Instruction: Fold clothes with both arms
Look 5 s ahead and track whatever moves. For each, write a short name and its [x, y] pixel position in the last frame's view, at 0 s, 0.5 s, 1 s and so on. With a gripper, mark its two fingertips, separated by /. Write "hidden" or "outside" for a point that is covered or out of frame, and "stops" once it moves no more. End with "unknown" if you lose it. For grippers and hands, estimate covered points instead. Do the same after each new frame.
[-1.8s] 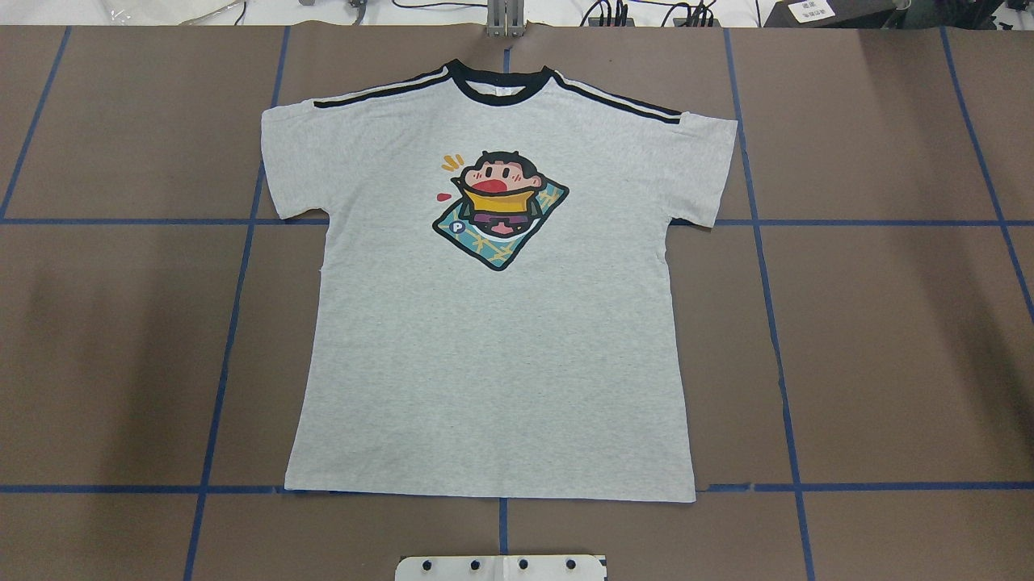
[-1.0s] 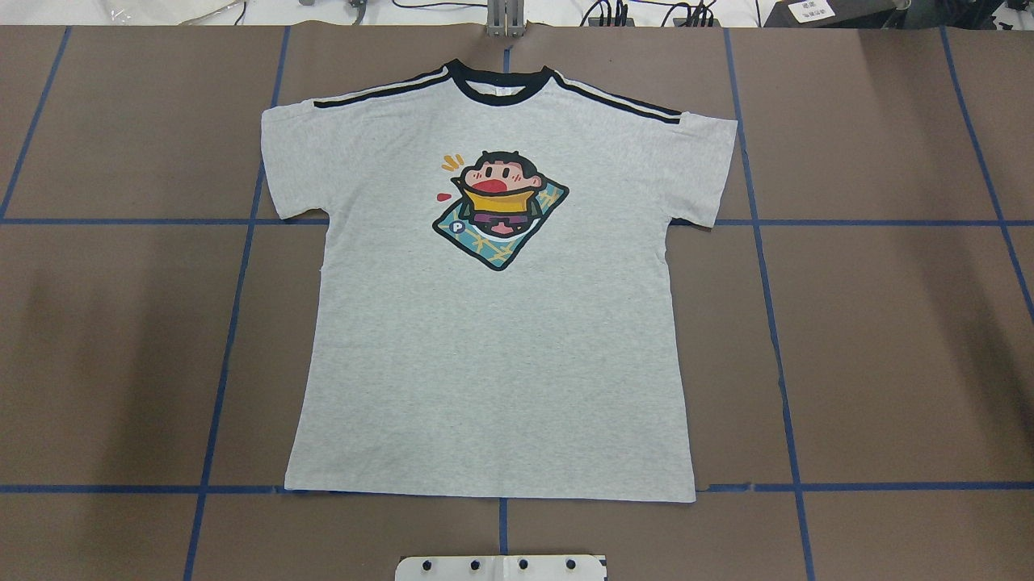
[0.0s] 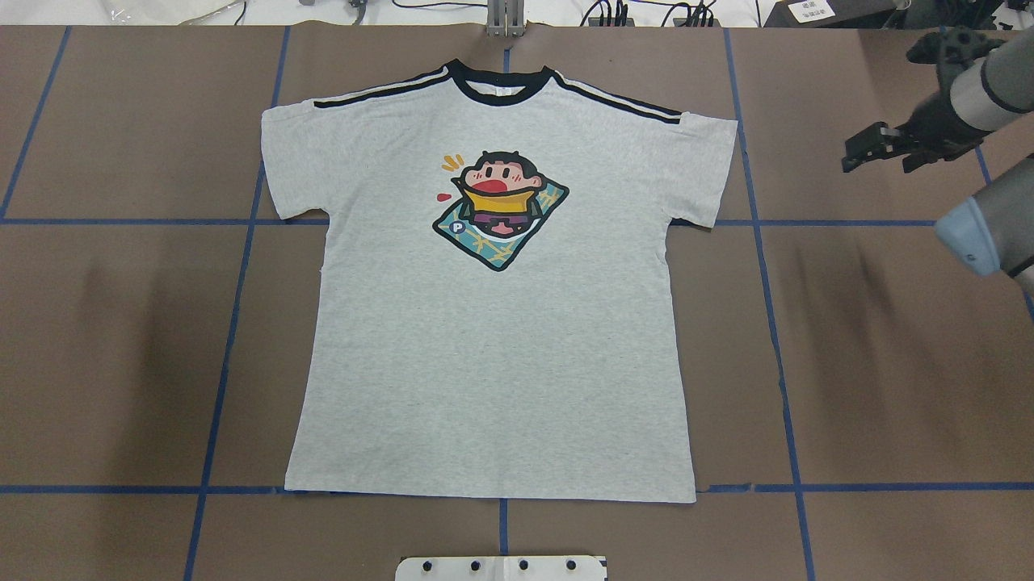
robot's right gripper: [838, 164]/[894, 164] [753, 113]/[802, 123] [710, 111]/[758, 123] [708, 109]/[753, 121] [719, 109]/[730, 112] [725, 111]/[725, 111] [722, 115]/[744, 121] [719, 117]/[756, 127] [720, 116]/[745, 122] [726, 114]/[726, 114] [668, 110]/[669, 110]

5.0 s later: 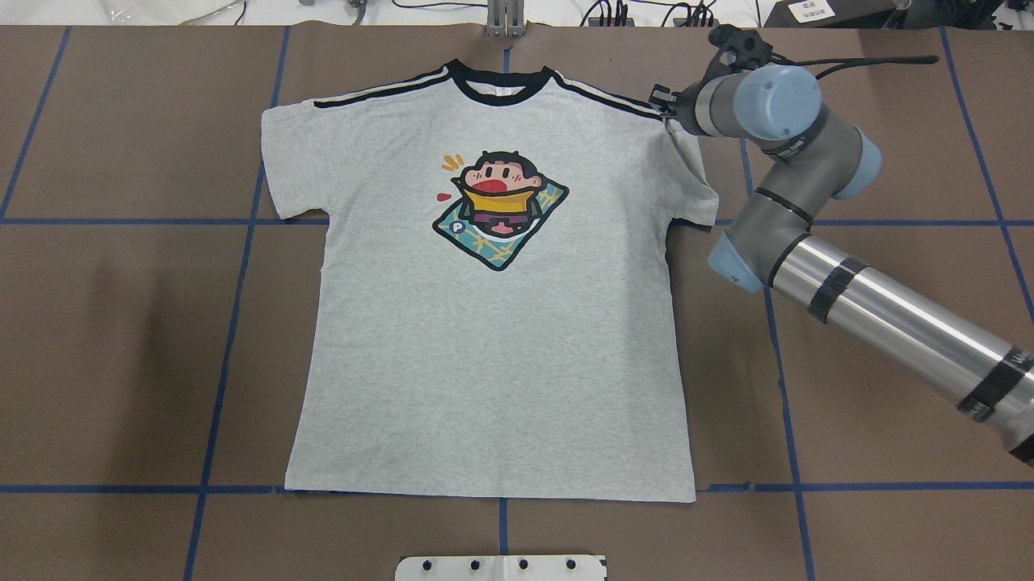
robot's left gripper: outside outside outside outside/[23, 166] [106, 131]/[152, 129] [179, 122]/[226, 115] [242, 126]/[284, 106] [247, 119]/[286, 97] [256, 118]/[290, 102] [273, 112]/[279, 109] [285, 95]/[286, 95]
robot's right gripper: [664, 110]/[664, 110] [602, 97]/[603, 97] [602, 96]/[603, 96] [576, 80]/[615, 98] [614, 111]/[664, 134] [640, 129]/[690, 152] [651, 134]/[701, 156] [660, 139]/[709, 161] [657, 142]/[707, 164] stops

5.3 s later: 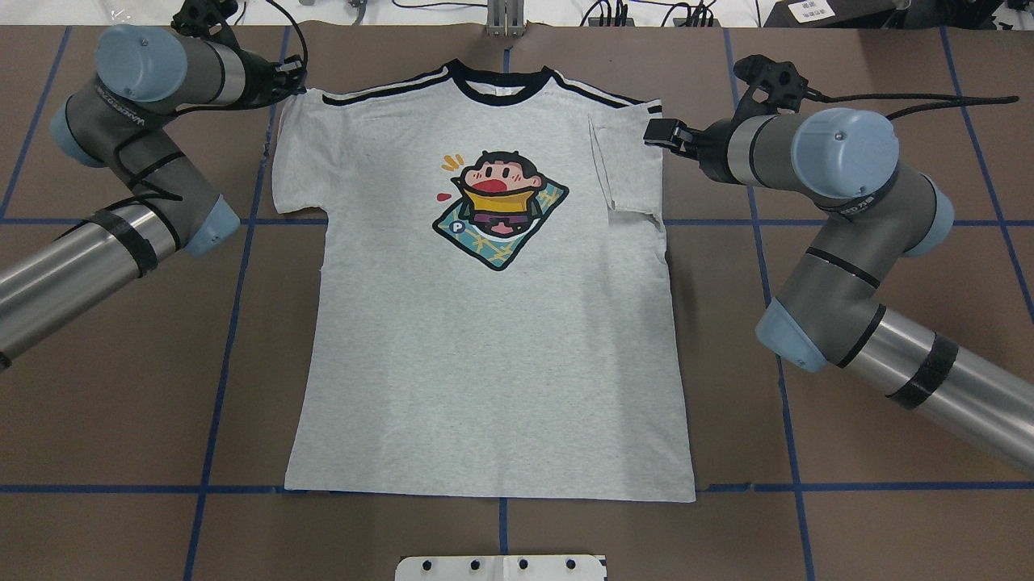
robot's left gripper: [305, 91]/[306, 91] [371, 97]/[372, 97] [382, 93]/[382, 93] [385, 95]/[391, 91] [383, 117]/[407, 103] [353, 157]/[376, 143] [346, 174]/[370, 160] [347, 177]/[372, 162] stops
robot's right gripper: [650, 139]/[700, 160] [649, 140]/[699, 162] [647, 141]/[697, 162] [635, 141]/[686, 162] [575, 200]/[632, 220] [572, 308]/[632, 335] [611, 387]/[664, 428] [640, 428]/[690, 469] [654, 460]/[703, 500] [660, 472]/[702, 510] [664, 479]/[696, 509]

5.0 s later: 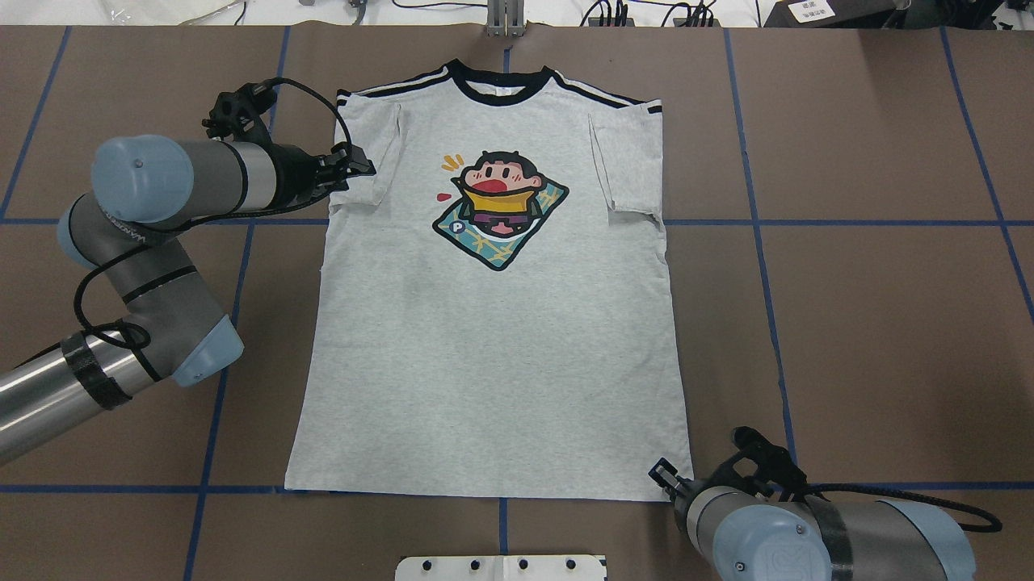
grey printed T-shirt: [496, 289] [496, 289] [496, 289] [496, 289] [496, 289] [496, 289] [496, 289] [496, 289] [496, 289] [495, 297] [493, 310]
robot's left gripper: [348, 183]/[373, 169] [341, 189]/[367, 175] [354, 249]/[380, 233] [328, 365]/[362, 344] [308, 459]/[346, 436] [295, 487]/[333, 465] [288, 490]/[326, 468] [285, 493]/[323, 471] [295, 489]/[311, 479] [302, 493]/[303, 492] [286, 523]/[288, 522]
robot's right gripper: [665, 479]/[696, 508] [688, 492]/[689, 493] [686, 494]/[688, 495] [684, 494]/[685, 495] [683, 493]/[684, 494] [683, 493]/[684, 494] [683, 493]/[684, 495] [683, 493]/[684, 494] [683, 493]/[685, 495] [682, 494]/[683, 495] [683, 515]/[684, 516]

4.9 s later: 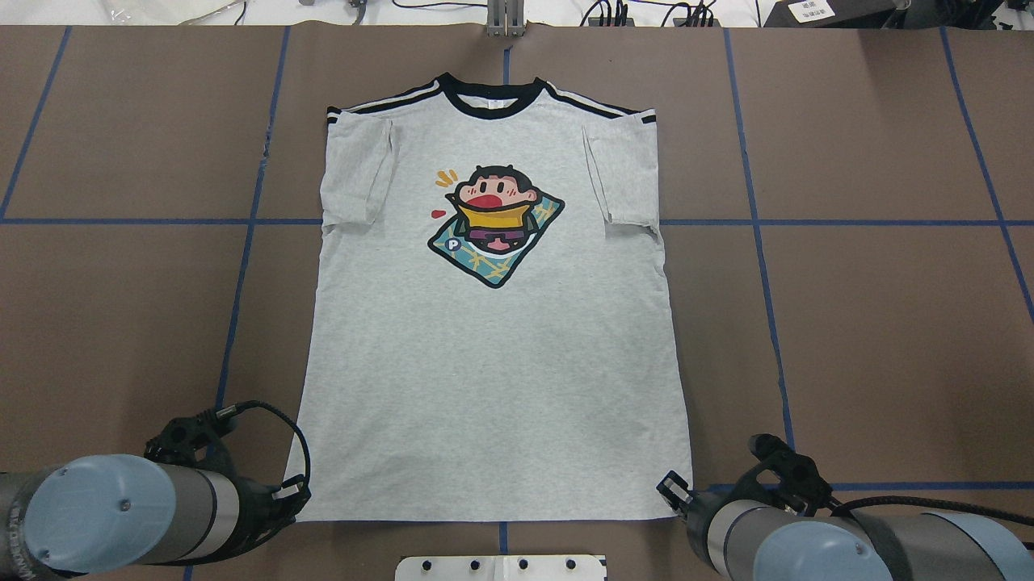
grey printed T-shirt: [493, 307] [495, 323] [495, 305] [493, 264] [496, 233] [492, 220] [491, 212] stops
robot's left gripper: [291, 514]/[293, 513] [284, 532]/[286, 531] [281, 458]/[282, 457] [292, 325]/[293, 324] [294, 234]/[296, 233] [296, 180]/[298, 180] [308, 147]/[310, 147] [309, 145]/[310, 145] [316, 140]/[318, 140] [312, 141]/[318, 140] [307, 139]/[319, 136]
robot's right gripper: [680, 505]/[682, 507] [703, 531]/[705, 532] [702, 458]/[704, 459] [674, 327]/[676, 328] [690, 216]/[692, 217] [677, 155]/[678, 155] [670, 128]/[671, 129] [663, 124]/[664, 124] [661, 123]/[662, 124] [659, 120]/[661, 121] [653, 104]/[661, 110]

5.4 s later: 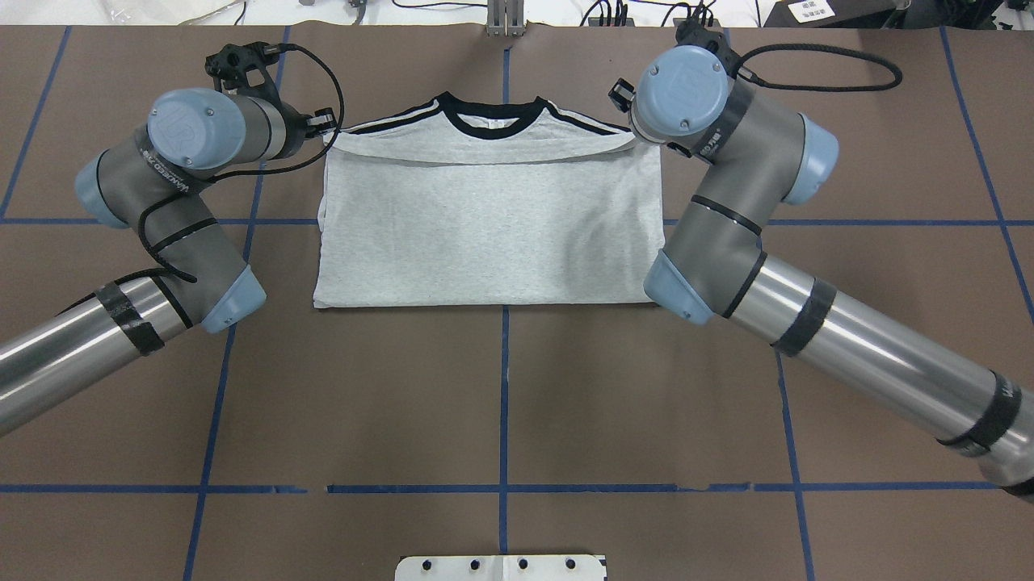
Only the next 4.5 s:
grey printed T-shirt: [491, 208] [491, 208] [491, 208] [491, 208] [491, 208] [491, 208] [491, 208] [496, 218] [527, 278] [565, 361]
robot's right gripper: [638, 123]/[655, 136] [635, 190]/[661, 212] [648, 233]/[677, 264] [649, 258]/[678, 289] [651, 267]/[679, 297] [652, 271]/[680, 300] [659, 281]/[665, 288] [660, 283]/[661, 284] [675, 391]/[676, 392] [705, 563]/[708, 566]

